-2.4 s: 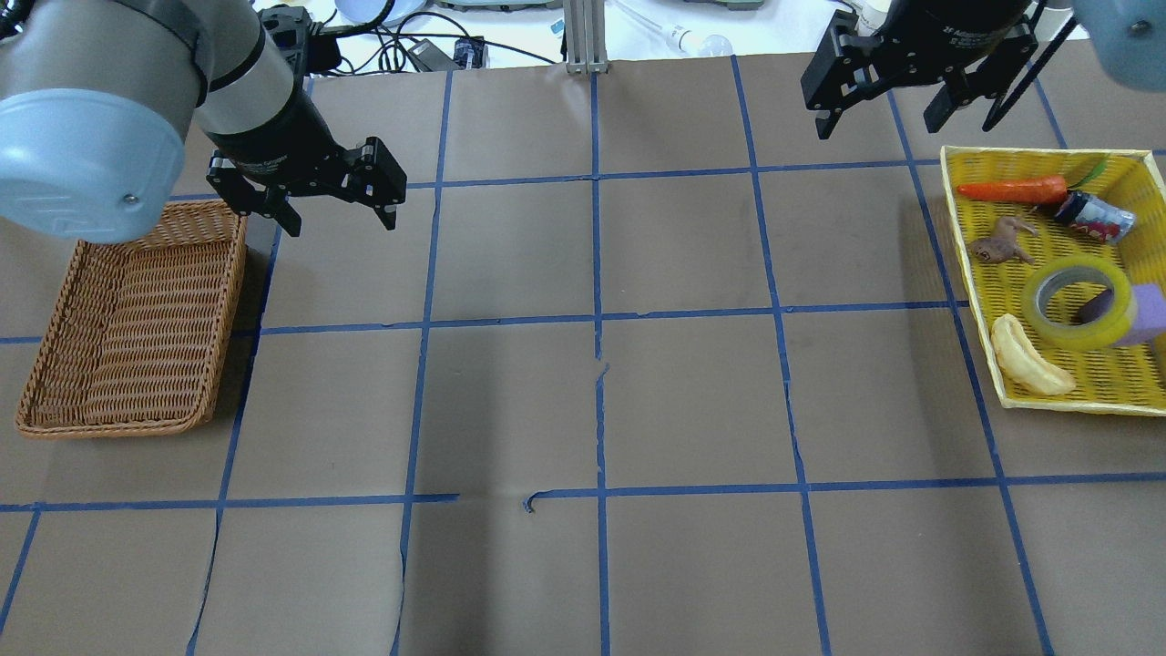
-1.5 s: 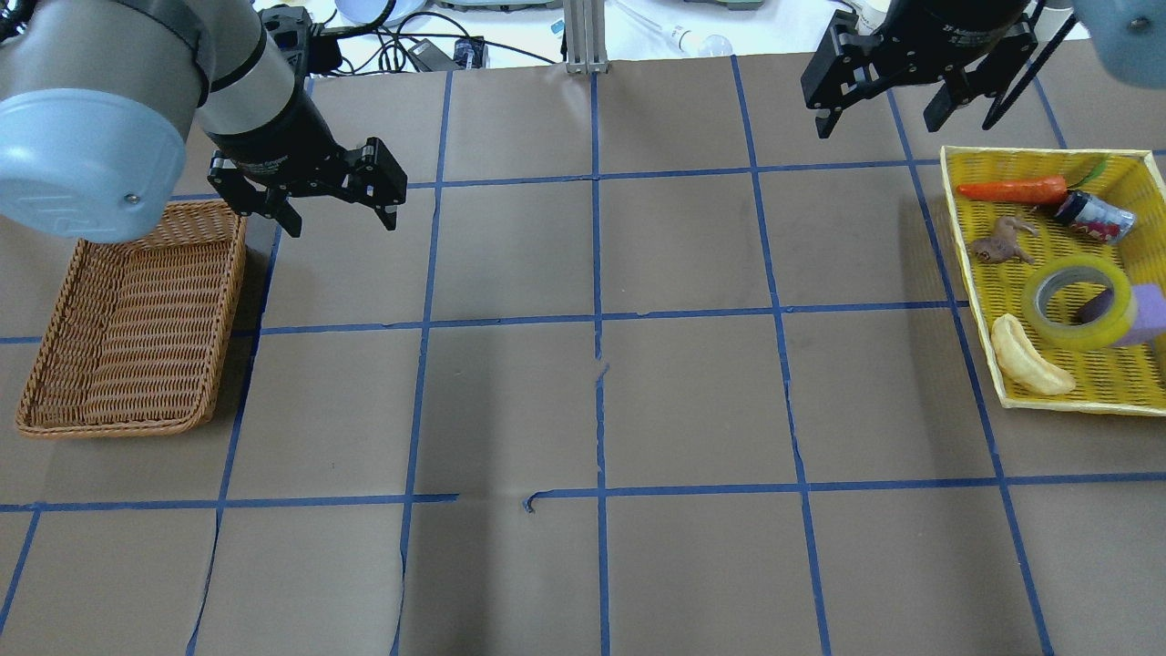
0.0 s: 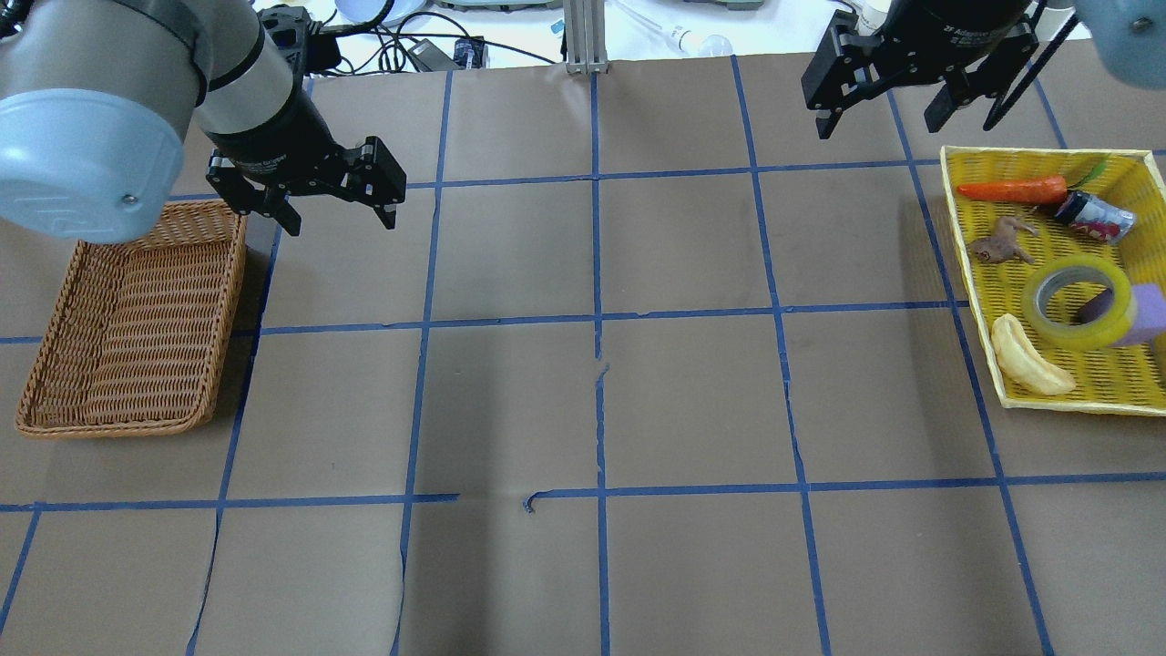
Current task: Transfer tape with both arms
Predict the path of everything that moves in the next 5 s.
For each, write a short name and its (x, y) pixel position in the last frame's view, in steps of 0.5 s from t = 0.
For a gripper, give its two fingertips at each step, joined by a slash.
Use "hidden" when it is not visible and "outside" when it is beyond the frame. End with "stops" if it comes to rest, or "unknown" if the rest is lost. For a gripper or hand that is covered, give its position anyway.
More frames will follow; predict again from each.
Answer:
yellow tape roll: (1079, 302) (1079, 302) (1079, 302) (1079, 302) (1079, 302) (1079, 302) (1077, 301) (1074, 296) (1095, 259) (978, 205) (790, 187)
robot's left gripper: (302, 229)/(389, 222) (303, 229)/(389, 222) (304, 230)/(390, 222) (303, 225)/(390, 217) (298, 223)/(386, 216) (301, 227)/(389, 220) (302, 228)/(390, 221) (300, 225)/(388, 218) (315, 270)/(402, 266) (318, 241)/(401, 233) (305, 209)/(389, 203)
robot's right gripper: (825, 130)/(925, 124) (825, 130)/(925, 124) (826, 129)/(926, 124) (849, 130)/(948, 123) (997, 152)/(1078, 133) (1070, 220)/(1136, 196) (1071, 281)/(1132, 261) (1097, 288)/(1120, 281) (1122, 255)/(1141, 249) (1014, 195)/(1032, 189) (808, 183)/(825, 182)

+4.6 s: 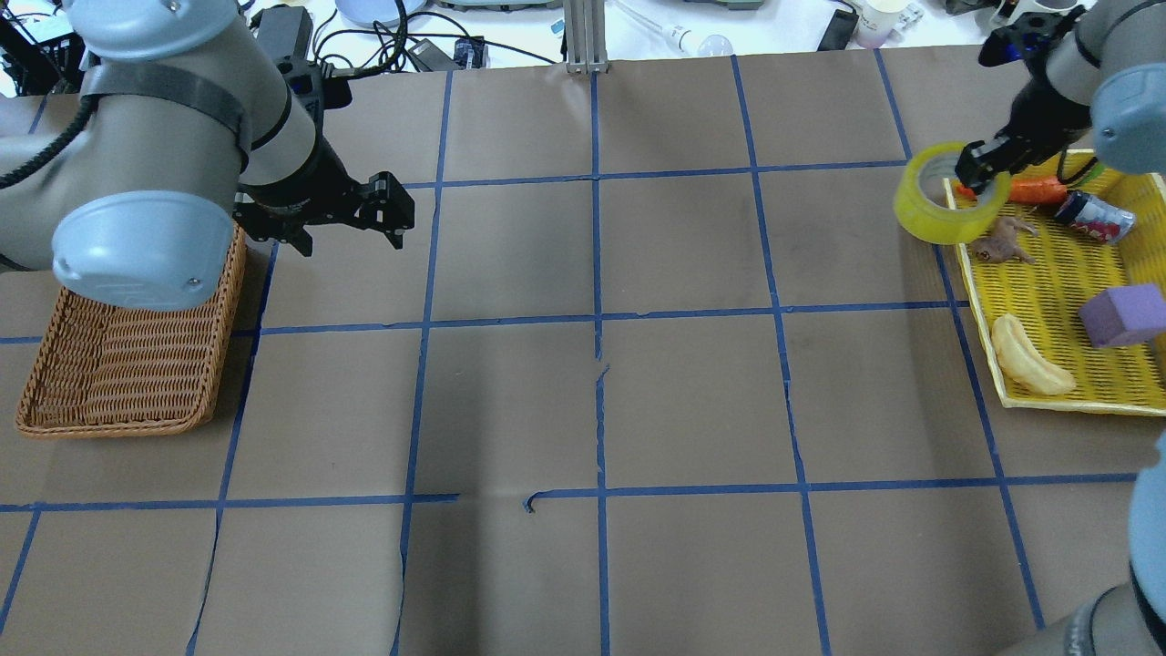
yellow tape roll: (951, 193) (747, 185) (630, 175) (600, 201) stops
robot's left gripper: (315, 246)/(397, 239) (300, 199)/(385, 194) (289, 190)/(379, 184) (300, 195)/(387, 189) (305, 204)/(391, 198) (317, 200)/(399, 193) (362, 179)/(438, 174) (405, 148)/(473, 145) (476, 144)/(537, 138) (533, 177)/(590, 171) (548, 211)/(585, 208)
robot's right gripper: (972, 189)/(989, 183) (770, 184)/(786, 184) (640, 180)/(656, 183) (622, 185)/(640, 188) (610, 162)/(667, 172) (642, 125)/(718, 138) (697, 165)/(793, 175) (723, 178)/(822, 182) (754, 139)/(853, 141) stops

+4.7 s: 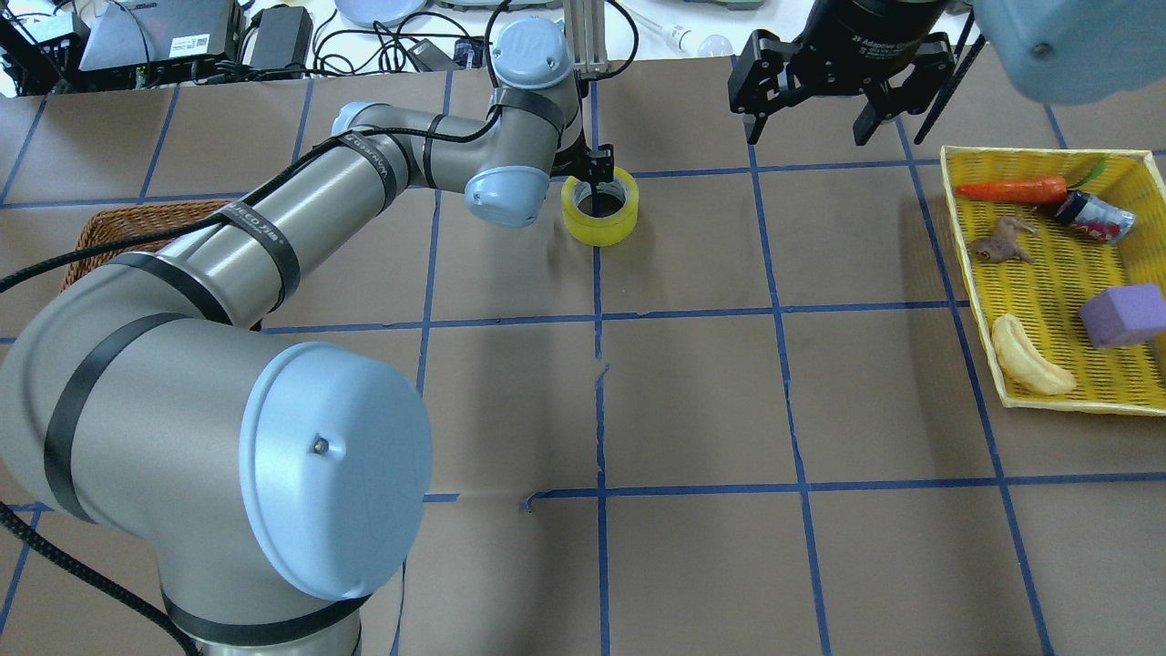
yellow tape roll: (599, 204) (598, 204) (489, 155) (321, 181) (159, 230) (178, 267) stops
robot's left gripper: (541, 192)/(593, 188) (558, 207)/(574, 206) (467, 157)/(481, 155) (246, 149)/(261, 149) (122, 230)/(136, 231) (143, 262)/(157, 263) (125, 222)/(179, 230) (176, 147)/(250, 151) (204, 138)/(290, 139) (218, 155)/(305, 157) (216, 155)/(304, 158)
robot's right gripper: (754, 135)/(853, 137) (754, 135)/(853, 137) (754, 136)/(852, 138) (754, 136)/(852, 138) (754, 135)/(852, 138) (754, 136)/(853, 138) (754, 136)/(853, 138) (753, 136)/(851, 138) (753, 136)/(851, 138) (754, 136)/(852, 138) (777, 139)/(878, 134)

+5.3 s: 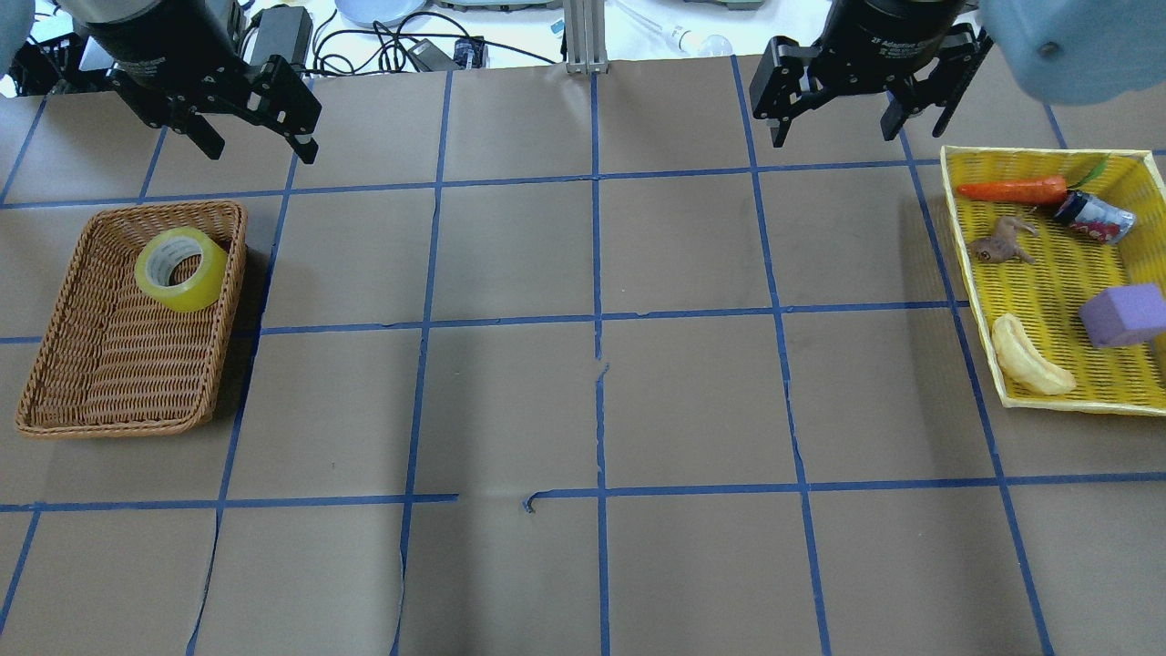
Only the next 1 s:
robot's left gripper: (225, 154)/(312, 157) (280, 164)/(371, 169) (292, 175)/(382, 180)

